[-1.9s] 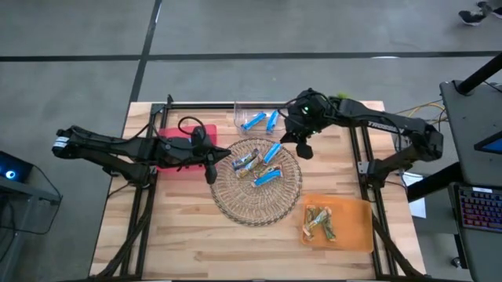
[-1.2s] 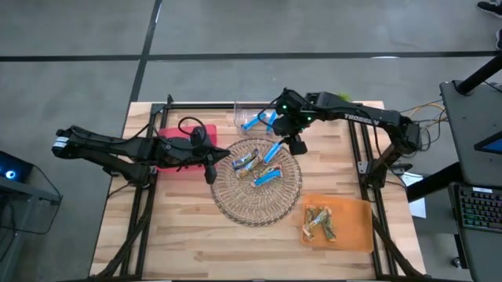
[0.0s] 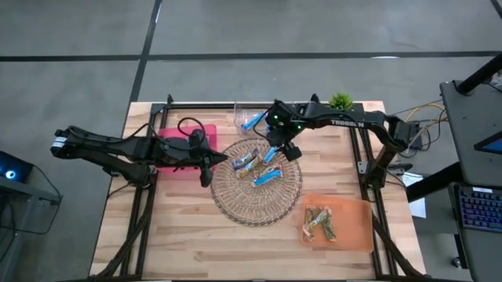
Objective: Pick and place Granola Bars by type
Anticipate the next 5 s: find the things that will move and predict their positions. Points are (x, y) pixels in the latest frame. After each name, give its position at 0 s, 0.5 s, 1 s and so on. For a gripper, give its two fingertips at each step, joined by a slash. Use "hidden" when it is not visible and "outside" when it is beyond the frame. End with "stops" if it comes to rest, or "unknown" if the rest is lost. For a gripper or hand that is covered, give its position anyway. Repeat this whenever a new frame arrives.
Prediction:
light blue granola bar: (272, 153) (272, 153) (272, 153) (272, 153) hidden hidden hidden hidden hidden hidden (241, 143)
robot's left gripper: (227, 157)/(227, 157) (227, 157)/(227, 157) (227, 157)/(227, 157) (227, 157)/(227, 157) (227, 157)/(227, 157) (227, 157)/(227, 157) (227, 157)/(227, 157) (227, 157)/(227, 157) (227, 156)/(227, 156) (214, 149)/(214, 149) (197, 138)/(197, 138)
robot's right gripper: (274, 152)/(269, 142) (275, 155)/(271, 146) (276, 154)/(269, 147) (273, 157)/(265, 149) (273, 159)/(265, 152) (273, 160)/(266, 153) (271, 158)/(268, 155) (270, 156)/(269, 154) (267, 155)/(266, 153) (258, 160)/(257, 158) (234, 149)/(233, 146)

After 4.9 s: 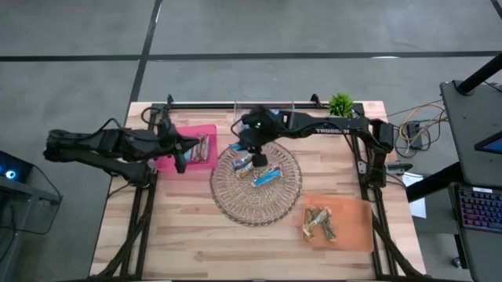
light blue granola bar: (244, 143) (231, 143) (222, 143) (213, 142) (206, 141) (204, 139) (203, 138) (202, 139) (206, 144) (208, 149) (211, 151)
robot's left gripper: (200, 140)/(200, 140) (193, 134)/(193, 134) (192, 135)/(192, 135) (189, 136)/(189, 136) (176, 133)/(176, 133) stops
robot's right gripper: (238, 150)/(237, 147) (227, 147)/(227, 144) (215, 144)/(215, 142) (204, 141)/(205, 140) (201, 138)/(202, 138) (201, 126)/(202, 127) (199, 131)/(200, 131) (198, 132)/(199, 133) (201, 136)/(205, 138) (200, 138)/(207, 141) (192, 143)/(197, 142)

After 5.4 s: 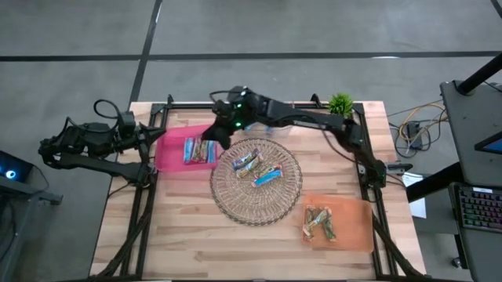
robot's left gripper: (173, 132)/(173, 132) (184, 135)/(184, 135) (200, 139)/(200, 139) (226, 139)/(227, 142) (244, 147)/(248, 159) (250, 151)/(253, 162) (243, 150)/(247, 160) (242, 153)/(245, 163) (241, 156)/(244, 165) (240, 159)/(243, 167) (241, 162)/(242, 165)
robot's right gripper: (201, 138)/(202, 135) (230, 128)/(230, 128) (262, 134)/(262, 134) (274, 137)/(274, 137) stops

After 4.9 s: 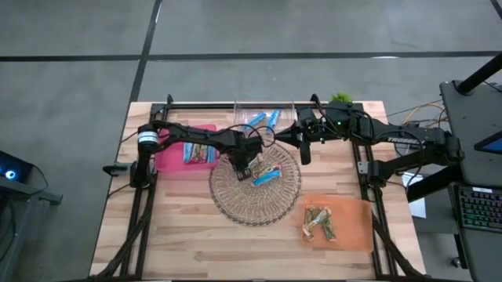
dark blue and silver granola bar: hidden hidden hidden hidden (251, 102) (249, 106) (247, 111) (243, 117) stops
robot's left gripper: (240, 163)/(242, 166) (241, 155)/(242, 158) (247, 134)/(248, 137) (248, 110)/(250, 112) (251, 107)/(254, 108) (251, 110)/(254, 110) (251, 109)/(254, 109) (248, 115)/(254, 116) (248, 118)/(256, 119) (257, 118)/(259, 119) (257, 120)/(257, 120)

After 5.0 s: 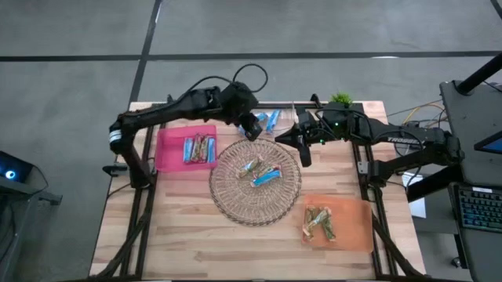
robot's left gripper: (257, 120)/(257, 120) (253, 134)/(253, 134) (232, 134)/(232, 134) stops
robot's right gripper: (275, 140)/(275, 140) (275, 140)/(275, 140) (273, 139)/(273, 138) (275, 146)/(276, 141) (283, 164)/(284, 155) (279, 174)/(279, 165) (275, 179)/(273, 170) (275, 182)/(272, 174) stops

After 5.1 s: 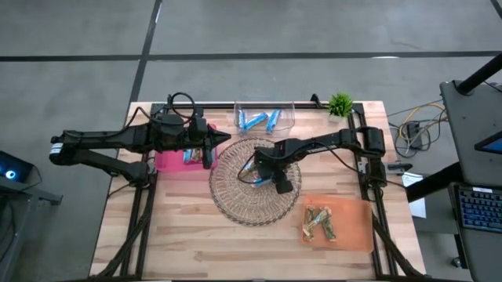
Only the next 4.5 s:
light blue granola bar: (267, 179) (271, 179) (283, 182) (306, 199) (328, 211) (332, 218) (339, 224) hidden (344, 227) (344, 227)
robot's right gripper: (273, 181)/(271, 177) (278, 179)/(277, 177) (290, 178)/(290, 176) (316, 206)/(316, 204) (337, 224)/(338, 223) (339, 230)/(340, 230) (340, 235)/(344, 233) (330, 230)/(337, 227) (316, 208)/(318, 206) (312, 184)/(312, 184)

